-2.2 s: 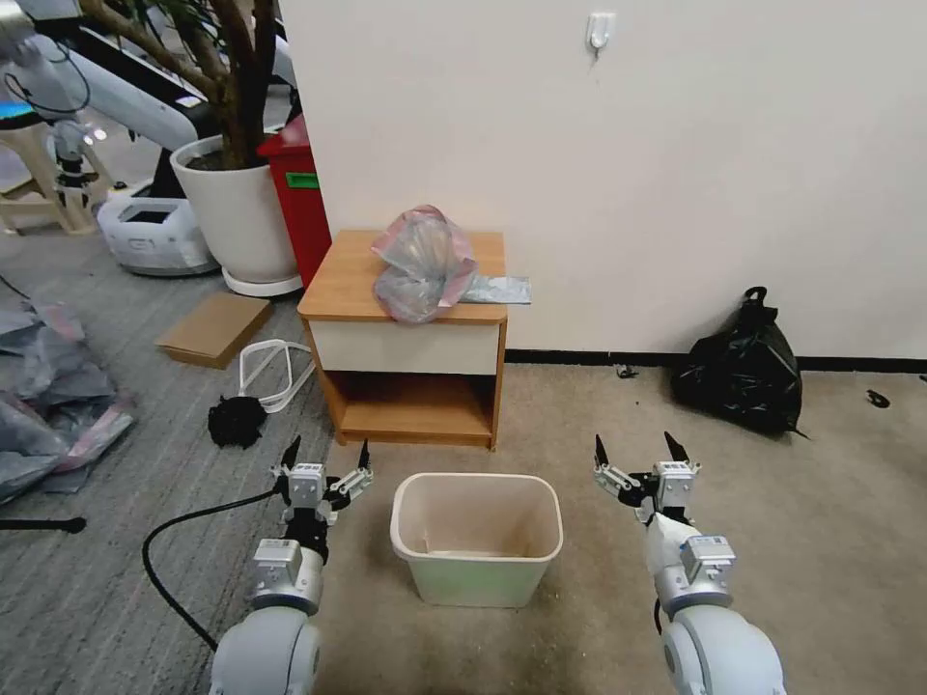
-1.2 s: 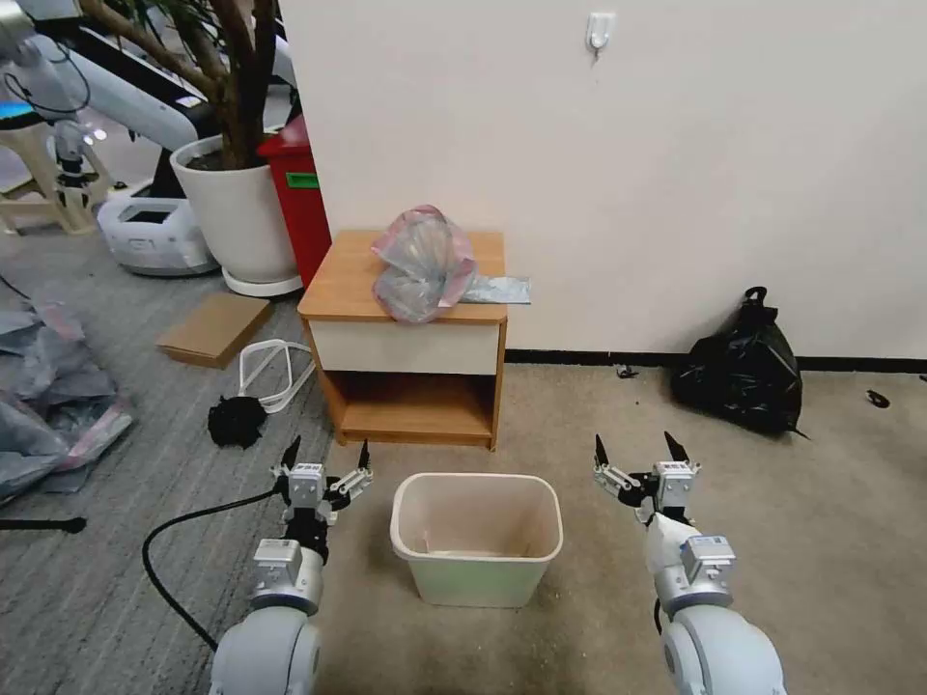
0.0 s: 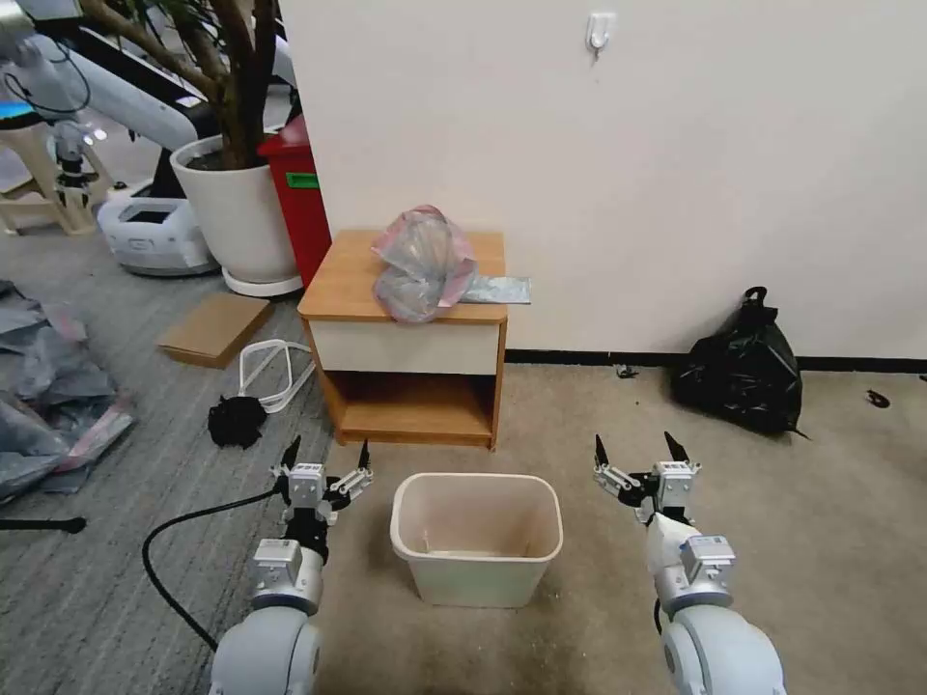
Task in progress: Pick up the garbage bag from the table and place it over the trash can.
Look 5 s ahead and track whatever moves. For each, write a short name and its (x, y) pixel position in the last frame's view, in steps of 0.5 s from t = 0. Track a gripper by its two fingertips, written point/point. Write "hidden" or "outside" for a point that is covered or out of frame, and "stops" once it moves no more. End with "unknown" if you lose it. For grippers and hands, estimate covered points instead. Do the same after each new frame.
robot's left gripper: (301, 440)/(366, 442) (301, 440)/(366, 442) (256, 450)/(330, 443) (249, 449)/(323, 445) (234, 459)/(309, 453) (236, 468)/(310, 462) (222, 477)/(298, 470) (203, 489)/(282, 479) (189, 496)/(270, 484) (183, 500)/(265, 487) (183, 502)/(265, 489)
robot's right gripper: (665, 436)/(598, 438) (665, 436)/(598, 438) (745, 429)/(663, 423) (716, 411)/(641, 407) (674, 395)/(613, 385) (606, 382)/(570, 353) (556, 369)/(539, 328) (532, 338)/(520, 294) (516, 322)/(510, 279) (524, 314)/(518, 273) (519, 308)/(512, 271)

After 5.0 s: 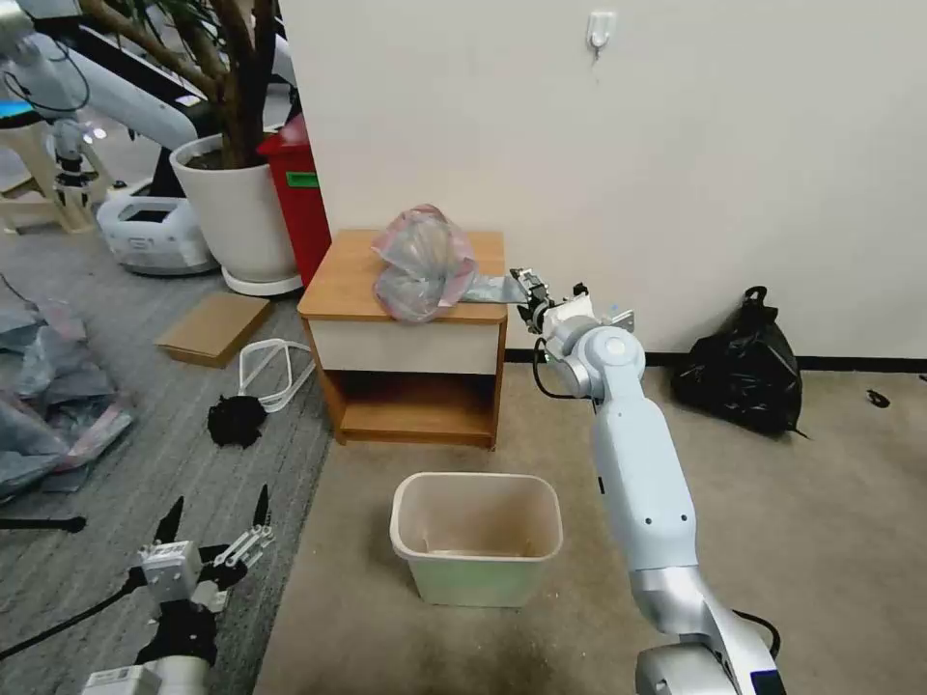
gray garbage bag with pink rim: (436, 269) (435, 269) (430, 272) (430, 306) (419, 402) (401, 508) (404, 508) (413, 508) (421, 508) stops
robot's left gripper: (183, 502)/(265, 489) (183, 506)/(265, 493) (184, 509)/(265, 497) (192, 509)/(272, 497) (205, 500)/(282, 489) (210, 496)/(287, 486) (215, 491)/(291, 482) (219, 489)/(295, 481) (219, 488)/(295, 483) (257, 480)/(330, 482) (333, 491)/(394, 494)
robot's right gripper: (519, 308)/(512, 271) (516, 296)/(514, 283) (515, 292)/(515, 292) (521, 298)/(521, 298) (509, 408)/(509, 408) (494, 485)/(493, 485) (505, 495)/(501, 493) (525, 503)/(493, 489) (570, 474)/(514, 465) (601, 449)/(542, 445) (607, 447)/(547, 441)

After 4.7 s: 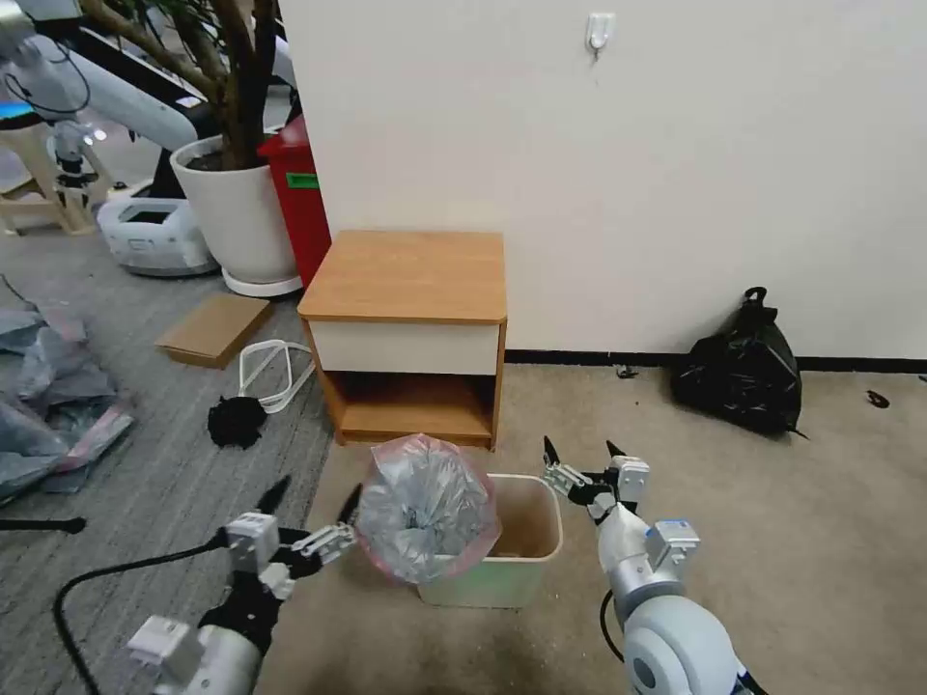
robot's left gripper: (293, 481)/(361, 489) (347, 496)/(406, 496) (342, 498)/(400, 493) (361, 495)/(410, 493) (376, 504)/(403, 503) (372, 506)/(405, 506) (371, 510)/(409, 512) (373, 511)/(410, 515) (377, 511)/(413, 515) (383, 509)/(417, 514) (396, 518)/(413, 521)
robot's right gripper: (607, 444)/(547, 439) (604, 454)/(545, 447) (599, 462)/(547, 455) (597, 462)/(549, 456) (599, 467)/(554, 460) (595, 470)/(552, 463) (595, 468)/(552, 461) (594, 468)/(555, 461) stops

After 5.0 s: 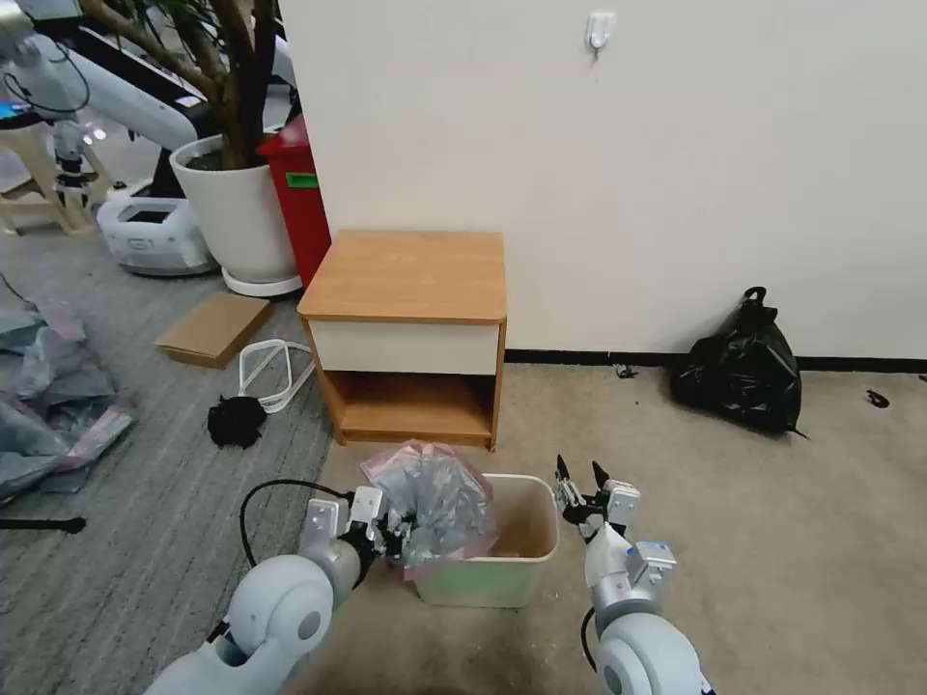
gray garbage bag with pink rim: (429, 507) (428, 517) (420, 515) (402, 496) (394, 486) (400, 487) (406, 488) (409, 491) (411, 493) (415, 500) (425, 505)
pale green trash can: (474, 537) (469, 544) (461, 538) (447, 516) (441, 503) (447, 504) (453, 506) (456, 510) (458, 514) stops
robot's left gripper: (396, 518)/(413, 521) (403, 527)/(406, 527) (386, 507)/(388, 507) (364, 485)/(365, 485) (363, 479)/(365, 479) (371, 480)/(373, 480) (380, 482)/(383, 483) (385, 482)/(386, 482) (386, 486)/(388, 486) (385, 490)/(387, 490) (383, 497)/(385, 497)
robot's right gripper: (594, 466)/(560, 459) (598, 466)/(563, 459) (601, 449)/(566, 442) (605, 415)/(568, 417) (503, 437)/(480, 450) (478, 477)/(450, 490) (483, 481)/(451, 492) (481, 481)/(450, 491) (468, 484)/(449, 489) (460, 489)/(460, 489) (482, 461)/(481, 461)

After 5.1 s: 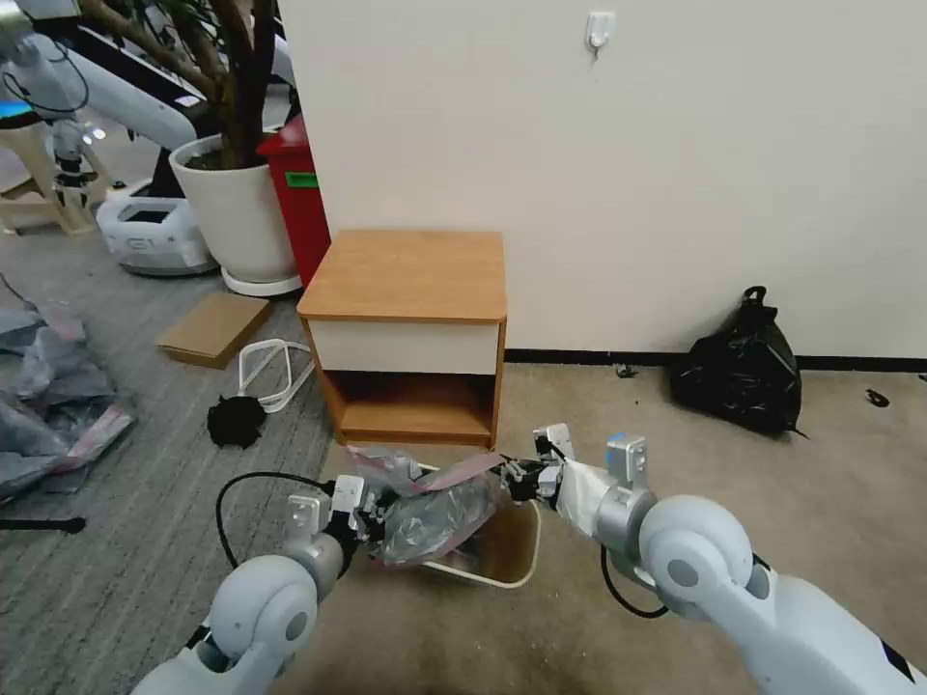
gray garbage bag with pink rim: (427, 505) (437, 497) (446, 490) (454, 483) (458, 478) (454, 471) (448, 470) (445, 472) (442, 465) (443, 464) (435, 458)
pale green trash can: (458, 521) (463, 527) (462, 525) (460, 522) (454, 514) (444, 497) (439, 482) (440, 472) (440, 467) (439, 465) (431, 459)
robot's left gripper: (385, 499)/(387, 499) (389, 496)/(391, 496) (391, 490)/(392, 491) (394, 477)/(396, 477) (385, 474)/(387, 474) (377, 459)/(379, 459) (370, 450)/(372, 450) (371, 446)/(373, 446) (369, 447)/(371, 447) (367, 451)/(369, 451) (345, 443)/(347, 442)
robot's right gripper: (482, 457)/(482, 457) (514, 453)/(514, 453) (534, 471)/(534, 471) (544, 485)/(544, 485) (553, 495)/(553, 495) (557, 502)/(557, 502) (546, 510)/(546, 510) (541, 515)/(529, 518) (537, 515)/(532, 516) (528, 520)/(528, 520) (530, 525)/(524, 527)

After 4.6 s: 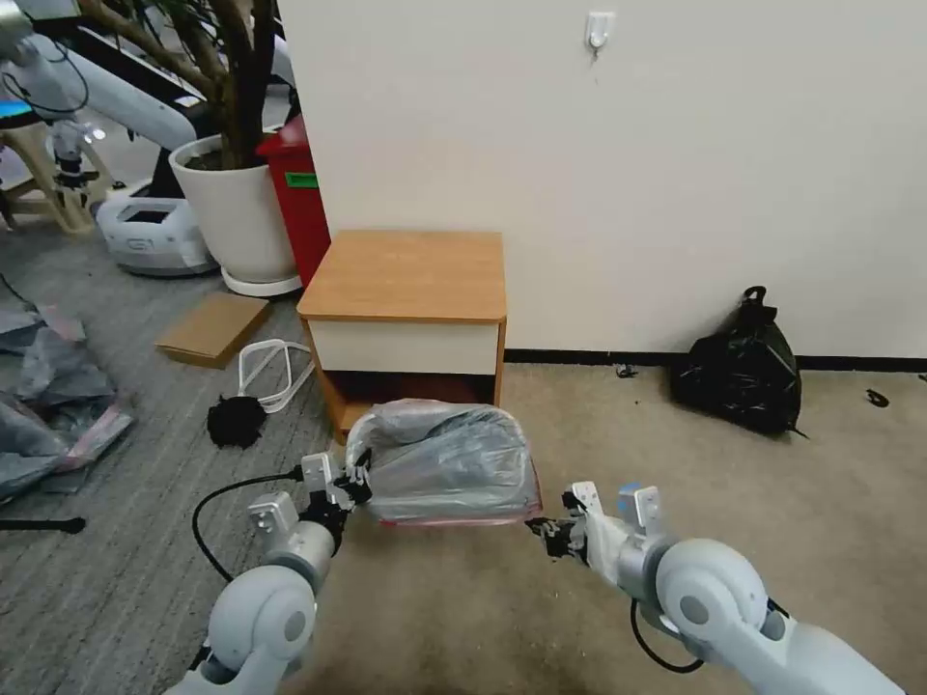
gray garbage bag with pink rim: (443, 463) (433, 457) (423, 450) (413, 443) (415, 444) (415, 443) (415, 440) (419, 444) (420, 447) (420, 445) (404, 442)
pale green trash can: (439, 465) (429, 458) (419, 451) (408, 445) (409, 445) (409, 445) (409, 442) (413, 445) (419, 448) (420, 446) (403, 443)
robot's left gripper: (367, 454)/(369, 453) (340, 437)/(342, 437) (336, 437)/(338, 437) (336, 437)/(338, 437) (338, 440)/(340, 439) (340, 443)/(341, 443) (340, 444)/(342, 443) (345, 447)/(347, 446) (355, 448)/(357, 448) (356, 452)/(358, 451) (335, 442)/(337, 441)
robot's right gripper: (527, 521)/(527, 521) (522, 522)/(511, 526) (503, 508)/(478, 514) (497, 496)/(470, 499) (494, 491)/(465, 490) (479, 483)/(464, 482) (478, 473)/(478, 473) (483, 481)/(483, 481) (481, 487)/(481, 487) (496, 493)/(496, 493) (538, 495)/(530, 499)

